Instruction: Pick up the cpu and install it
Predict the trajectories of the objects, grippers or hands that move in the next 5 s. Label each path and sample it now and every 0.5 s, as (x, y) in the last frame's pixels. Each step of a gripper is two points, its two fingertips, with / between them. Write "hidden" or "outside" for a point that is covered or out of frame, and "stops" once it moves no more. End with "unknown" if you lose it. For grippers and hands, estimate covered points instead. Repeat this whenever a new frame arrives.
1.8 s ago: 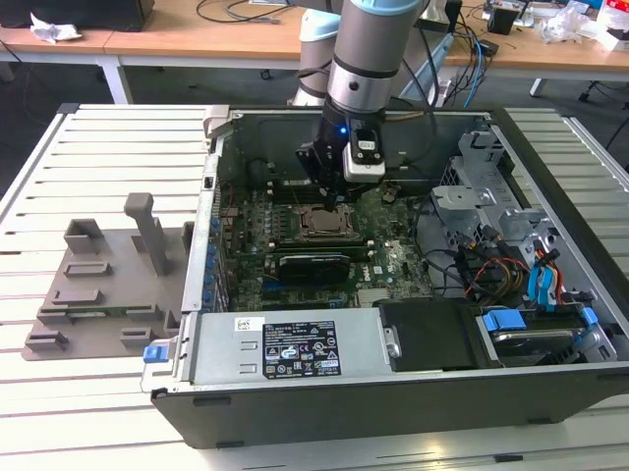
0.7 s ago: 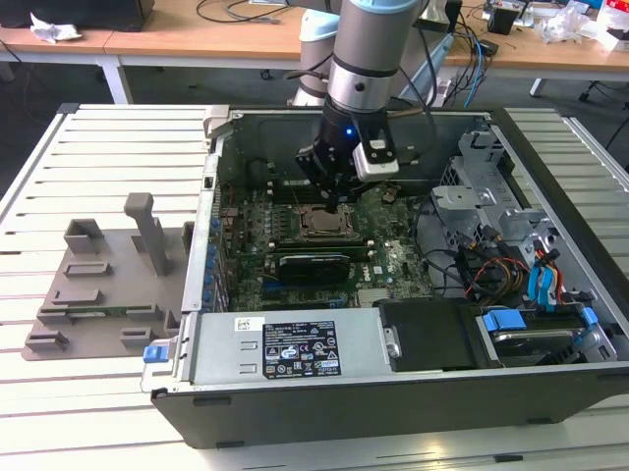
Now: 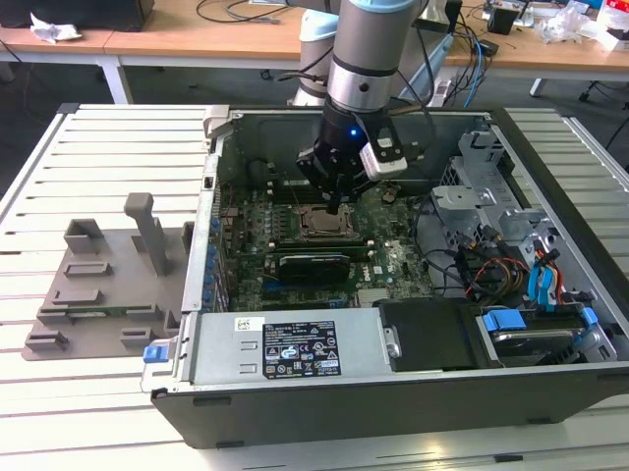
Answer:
gripper: (332, 212)/(332, 212) (333, 212)/(332, 212) (332, 210)/(332, 210) (340, 210)/(340, 210) (341, 203)/(341, 203) (342, 201)/(341, 201) (330, 201)/(330, 201) (325, 201)/(324, 201) (319, 201)/(319, 201) (312, 202)/(311, 202) (299, 199)/(298, 199)

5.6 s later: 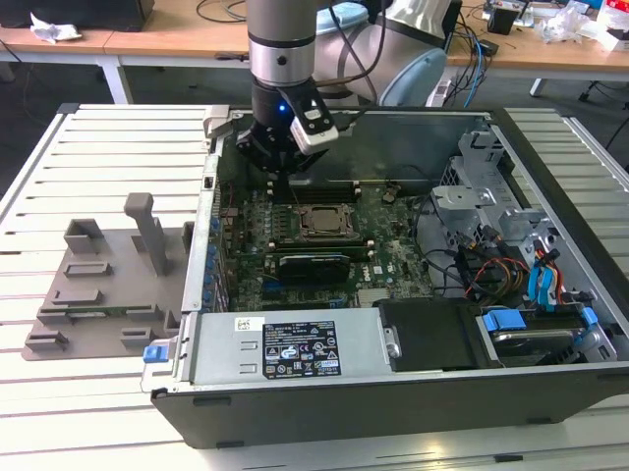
metal CPU socket lever: (293, 191) (293, 191) (293, 191) (294, 191) (298, 191) (302, 190) (306, 191) (312, 193) stops
gripper: (284, 192)/(284, 192) (280, 189)/(279, 189) (279, 186)/(278, 186) (285, 185)/(285, 185) (291, 185)/(291, 185) (296, 185)/(295, 185) (298, 185)/(298, 185) (299, 185)/(298, 185) (299, 187)/(298, 187) stops

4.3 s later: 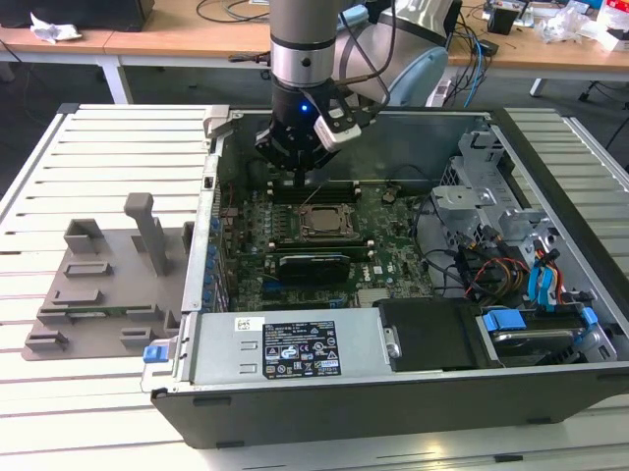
metal CPU socket lever: (313, 193) (313, 193) (314, 193) (314, 193) (314, 193) (317, 197) (319, 201) stops
gripper: (299, 188)/(298, 188) (299, 190)/(298, 190) (299, 192)/(298, 192) (298, 194)/(298, 194) (303, 196)/(303, 196) (314, 198)/(314, 198) (321, 200)/(320, 200) (327, 201)/(327, 201) (331, 202)/(331, 202) (333, 205)/(333, 205) (335, 206)/(335, 206)

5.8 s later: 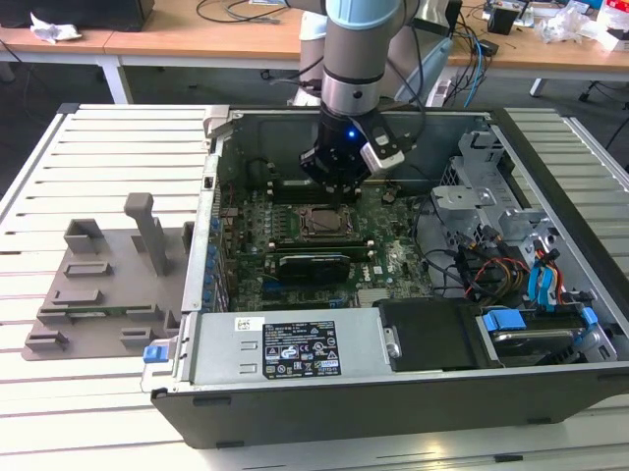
gripper: (336, 201)/(335, 201) (336, 202)/(336, 202) (337, 208)/(337, 208) (338, 212)/(337, 212) (338, 212)/(338, 212) (338, 211)/(338, 211) (338, 208)/(338, 208) (339, 205)/(339, 205) (339, 205)/(339, 205) (341, 217)/(341, 217) (341, 228)/(341, 228)

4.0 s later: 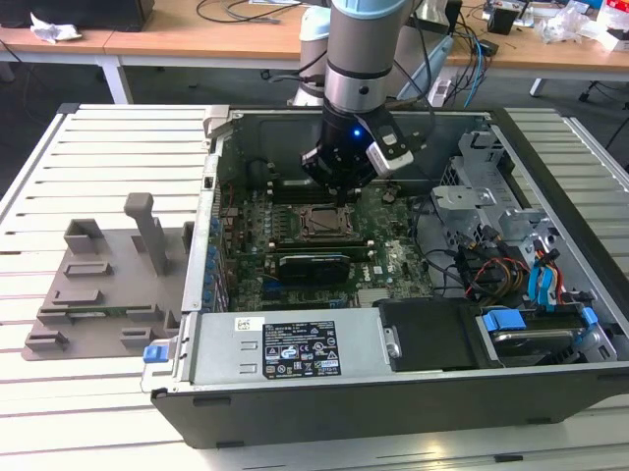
gripper: (339, 205)/(339, 205) (341, 217)/(341, 217) (341, 228)/(341, 228) (335, 229)/(334, 229) (327, 232)/(327, 232) (316, 238)/(315, 238) (303, 240)/(303, 240) (294, 240)/(294, 240) stops

